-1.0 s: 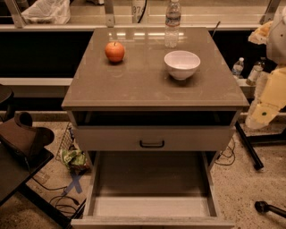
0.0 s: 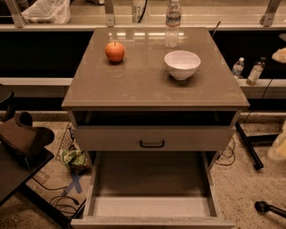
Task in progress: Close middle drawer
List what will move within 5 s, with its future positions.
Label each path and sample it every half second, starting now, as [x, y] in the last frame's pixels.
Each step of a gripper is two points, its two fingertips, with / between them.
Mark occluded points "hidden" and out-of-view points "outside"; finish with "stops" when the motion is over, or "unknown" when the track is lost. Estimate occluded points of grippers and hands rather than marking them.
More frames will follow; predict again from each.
robot gripper: [273, 57]/[269, 155] [264, 116]/[261, 171] [258, 146]/[257, 179] [255, 161]/[255, 182] [252, 176]/[253, 185] [248, 211]/[248, 217] outside outside outside outside outside

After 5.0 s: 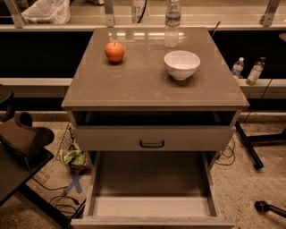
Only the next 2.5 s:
gray drawer with black handle: [152, 190] [152, 189] [152, 181] [152, 175] [151, 165] [151, 162]
robot gripper: outside [194, 227]/[195, 227] [194, 221]/[194, 225] [189, 208]/[190, 211] [183, 192]/[183, 195] [181, 187]/[182, 190]

